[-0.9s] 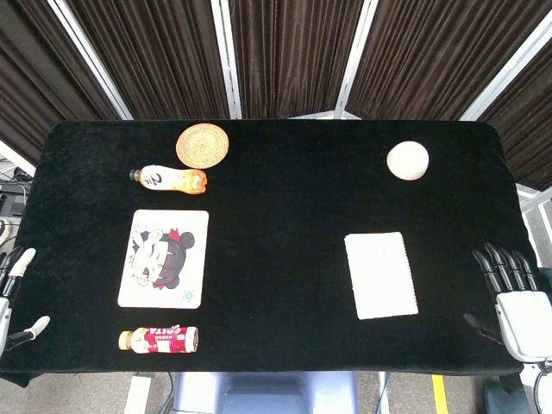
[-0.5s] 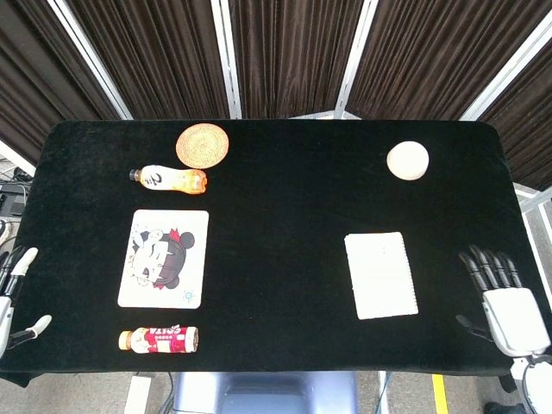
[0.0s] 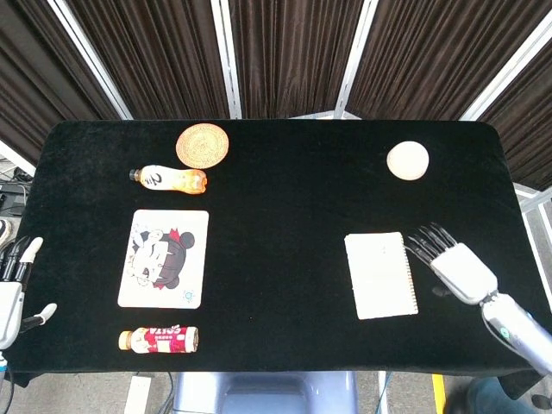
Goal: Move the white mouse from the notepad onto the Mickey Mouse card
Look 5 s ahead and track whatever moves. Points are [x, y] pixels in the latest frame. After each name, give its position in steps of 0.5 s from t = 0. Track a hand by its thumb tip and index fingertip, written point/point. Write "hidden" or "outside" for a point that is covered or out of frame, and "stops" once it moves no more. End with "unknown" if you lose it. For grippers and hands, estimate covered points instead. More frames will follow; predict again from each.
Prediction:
white computer mouse: [383, 261] [383, 261] [383, 261] [372, 261] [320, 257] [262, 273] [255, 275] stops
left robot hand: [54, 305]/[41, 239] [40, 298]/[19, 232] [37, 297]/[14, 231] [39, 298]/[17, 232] [41, 302]/[18, 234] [34, 303]/[16, 220] [32, 302]/[9, 231] [57, 296]/[47, 227] [121, 294]/[140, 237] [212, 288]/[246, 258] [250, 287]/[273, 272]
right robot hand: [434, 290]/[405, 247] [368, 273]/[351, 257] [368, 272]/[350, 261] [363, 271]/[346, 264] [316, 273]/[297, 274] [258, 286]/[241, 300] [252, 289]/[236, 301] [304, 272]/[282, 261] [384, 276]/[371, 235] [454, 293]/[464, 231] [467, 294]/[485, 232]

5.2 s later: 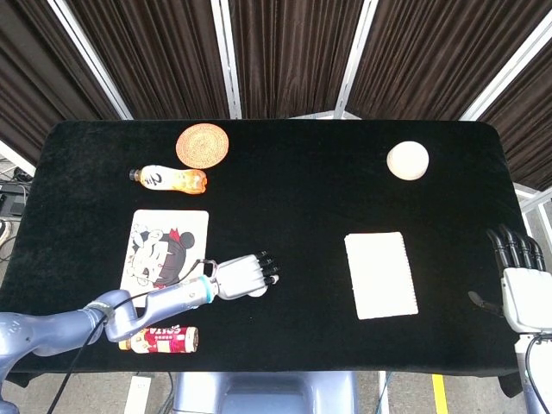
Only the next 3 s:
white computer mouse: [253, 277] [252, 277] [221, 266] [175, 266] [152, 267] [158, 268] [160, 268]
left robot hand: [257, 289]/[278, 278] [248, 288]/[276, 286] [216, 282]/[249, 279] [169, 283]/[197, 286] [145, 282]/[164, 290] [155, 285]/[178, 289] [157, 280]/[182, 273]
right robot hand: [470, 293]/[489, 231] [473, 292]/[492, 229] [468, 294]/[486, 232] [463, 295]/[477, 234] stops

